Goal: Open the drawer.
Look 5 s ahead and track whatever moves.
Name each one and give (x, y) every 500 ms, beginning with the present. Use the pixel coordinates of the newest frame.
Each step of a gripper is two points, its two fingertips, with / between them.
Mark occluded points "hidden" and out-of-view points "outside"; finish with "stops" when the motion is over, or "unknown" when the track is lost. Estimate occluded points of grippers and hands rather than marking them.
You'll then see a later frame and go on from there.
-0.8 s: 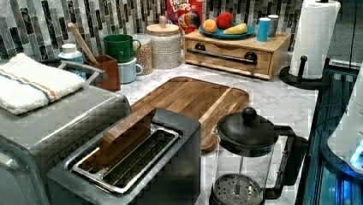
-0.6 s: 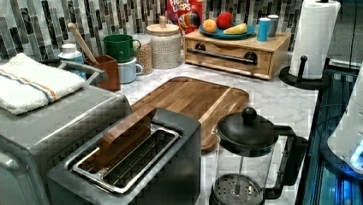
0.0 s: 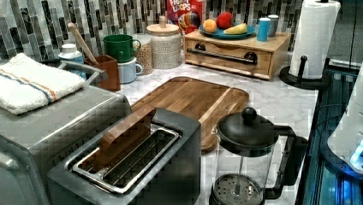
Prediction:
black robot gripper: outside outside outside (184, 12)/(195, 5) (189, 19)/(200, 12) (191, 26)/(202, 18) (192, 33)/(204, 25) (194, 48)/(206, 39) (201, 63)/(212, 54) (211, 72)/(222, 63) (211, 71)/(223, 63)

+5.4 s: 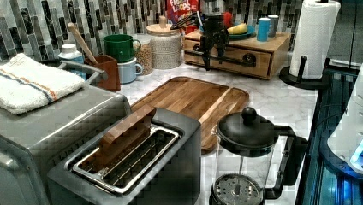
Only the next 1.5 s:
wooden drawer with black handle: (229, 56) (225, 59) (218, 63) (214, 67)
black robot gripper: (208, 70)/(221, 63) (195, 75)/(210, 68) (178, 81)/(197, 75) (170, 83)/(191, 77)

